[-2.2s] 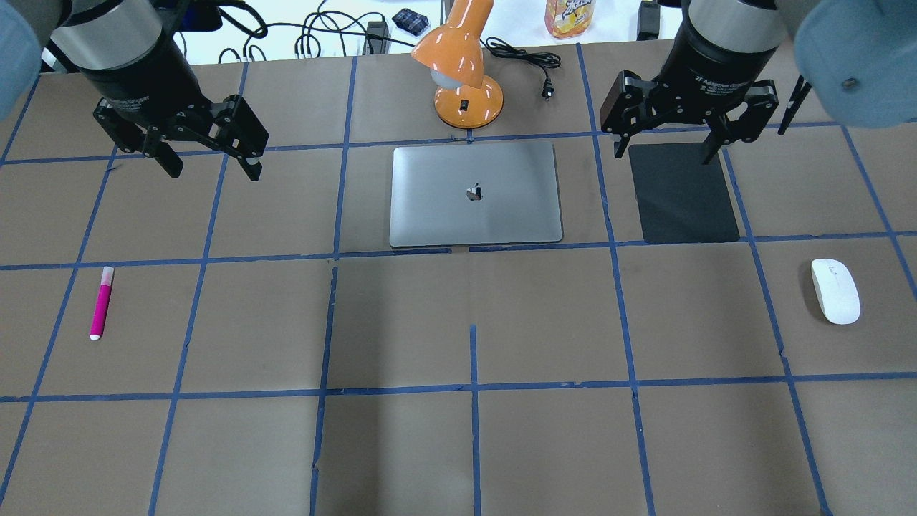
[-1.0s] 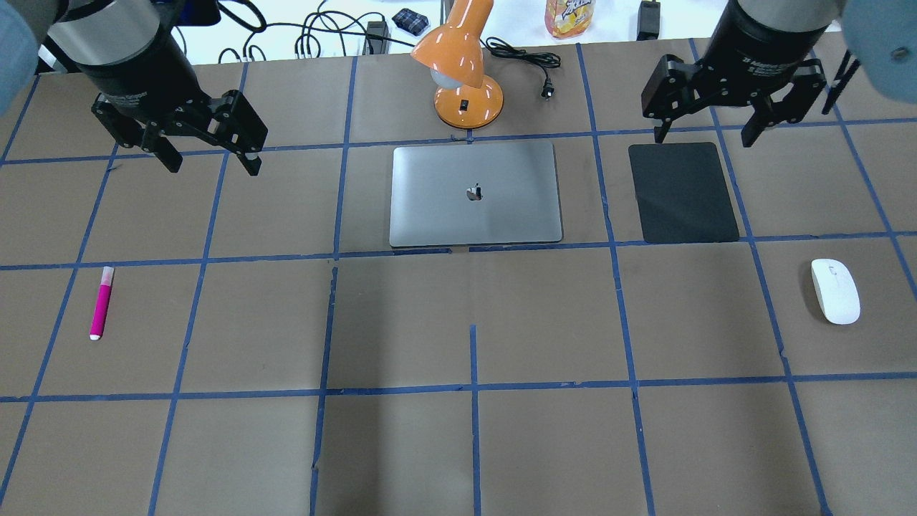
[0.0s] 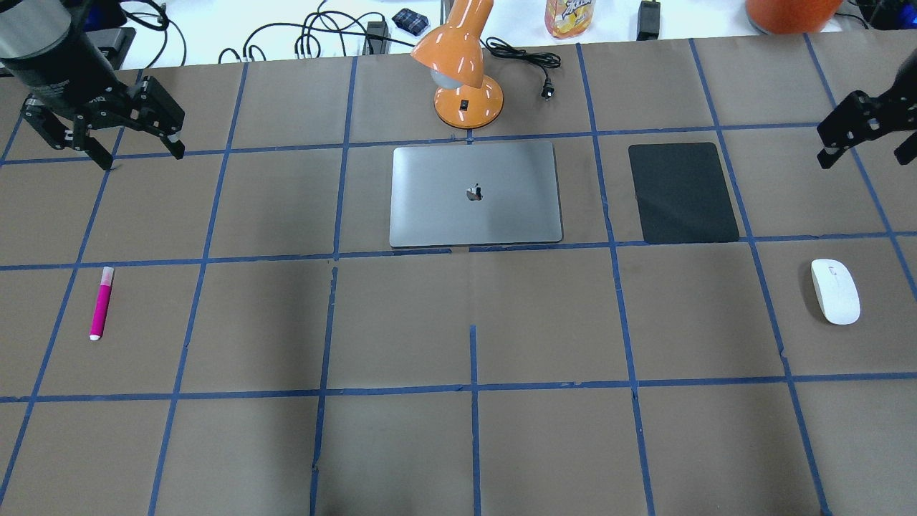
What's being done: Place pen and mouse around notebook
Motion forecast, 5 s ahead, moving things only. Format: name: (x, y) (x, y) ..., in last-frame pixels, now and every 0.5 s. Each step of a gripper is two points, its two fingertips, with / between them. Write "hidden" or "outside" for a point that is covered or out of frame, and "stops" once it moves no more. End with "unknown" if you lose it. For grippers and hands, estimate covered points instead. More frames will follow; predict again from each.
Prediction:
pink marker pen: (102, 302) (102, 302) (102, 302) (102, 302) (102, 302) (101, 301) (112, 289) (135, 269) (224, 251) (309, 254) (380, 278)
white computer mouse: (835, 291) (835, 291) (835, 291) (835, 291) (837, 291) (849, 268) (812, 221) (726, 167) (696, 172) (683, 180) (680, 181)
robot's left gripper: (111, 165)/(178, 155) (51, 225)/(111, 204) (52, 287)/(103, 271) (67, 298)/(114, 283) (83, 305)/(120, 293) (96, 302)/(112, 297) (98, 296)/(110, 292) (128, 269)/(140, 266) (219, 243)/(233, 240) (309, 247)/(321, 239) (400, 281)/(409, 270)
robot's right gripper: (826, 162)/(898, 159) (850, 233)/(911, 230) (814, 273)/(867, 268) (805, 282)/(856, 277) (810, 284)/(849, 279) (829, 267)/(864, 261) (806, 204)/(843, 199) (707, 153)/(740, 153) (671, 164)/(703, 165) (665, 167)/(707, 167) (674, 144)/(728, 144)

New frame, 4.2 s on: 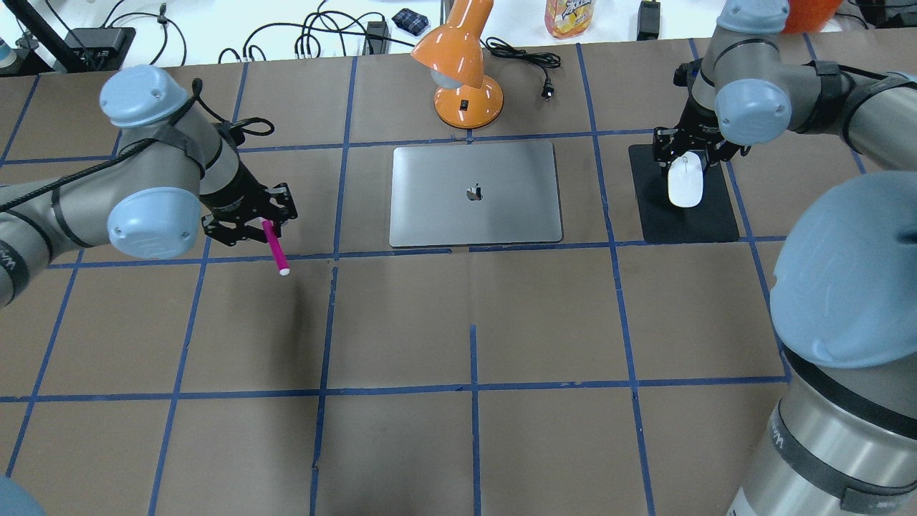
pink marker pen: (274, 242) (345, 266) (416, 290) (468, 309) stops
robot's left gripper: (265, 241)/(278, 235) (353, 260)/(363, 250) (437, 299)/(443, 287) (459, 317)/(462, 304) (460, 319)/(464, 306) (453, 318)/(465, 278) (374, 264)/(406, 221) (241, 223)/(304, 195) (169, 204)/(244, 206) (131, 193)/(207, 196) (136, 182)/(212, 178)
robot's right gripper: (668, 169)/(702, 170) (665, 159)/(716, 159) (672, 129)/(732, 130) (644, 135)/(721, 141) (629, 162)/(711, 170) (618, 160)/(700, 169) (617, 158)/(699, 167) (618, 158)/(699, 167) (617, 161)/(699, 170) (618, 160)/(699, 168) (624, 153)/(704, 158)

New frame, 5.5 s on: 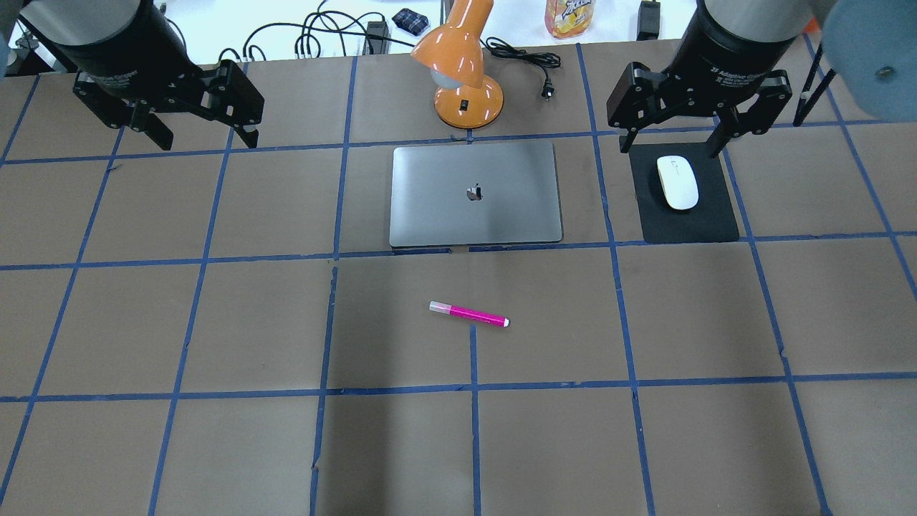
robot's left gripper: (175, 145)/(253, 143) (188, 148)/(262, 147) (185, 141)/(259, 141) (190, 144)/(264, 143) (198, 147)/(271, 144) (191, 164)/(267, 161) (194, 156)/(270, 150) (176, 149)/(254, 146) stops

